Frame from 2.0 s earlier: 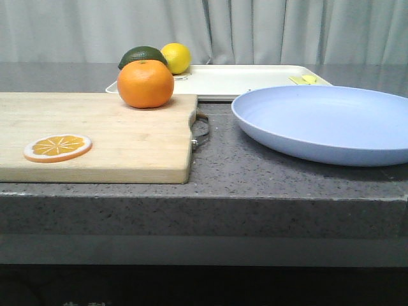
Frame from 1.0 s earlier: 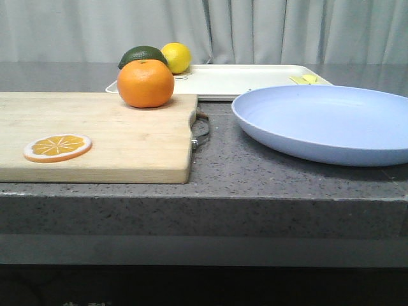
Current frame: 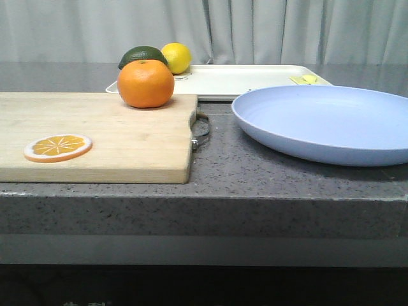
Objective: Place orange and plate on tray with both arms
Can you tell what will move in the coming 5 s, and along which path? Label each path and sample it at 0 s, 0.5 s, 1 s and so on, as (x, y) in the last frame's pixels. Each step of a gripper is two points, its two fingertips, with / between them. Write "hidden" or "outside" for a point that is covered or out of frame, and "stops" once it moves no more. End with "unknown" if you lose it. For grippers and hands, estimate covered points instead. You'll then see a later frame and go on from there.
whole orange: (145, 84) (145, 84) (145, 84) (145, 84) (145, 84) (165, 73) (213, 47) (292, 81) (320, 105) stops
robot's left gripper: outside outside outside (112, 28)/(153, 35) (143, 67)/(179, 77) (146, 83)/(177, 92) (203, 47)/(237, 55) (300, 84)/(343, 97) (316, 86)/(373, 103) outside outside

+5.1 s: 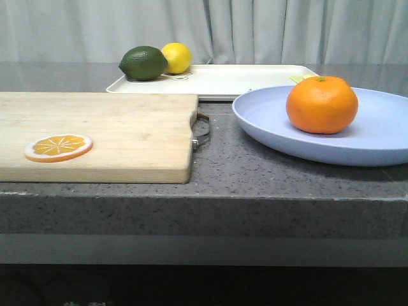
whole orange: (322, 105) (322, 105) (322, 105) (322, 105) (322, 106) (323, 90) (319, 60) (252, 36) (224, 68) stops
light blue plate: (338, 125) (338, 125) (338, 125) (338, 125) (334, 121) (330, 98) (322, 65) (258, 44) (233, 71) (230, 75) (229, 75)
robot's right gripper: outside outside outside outside outside outside outside (341, 44)/(344, 47) (294, 71)/(297, 73) (287, 73)/(297, 81) (295, 20)/(314, 34)

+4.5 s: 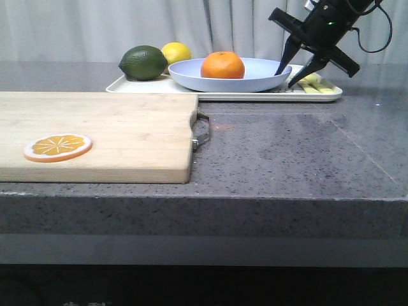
robot's right gripper: (286, 73)/(298, 81) (295, 16)/(315, 29) outside outside outside outside outside outside outside outside outside

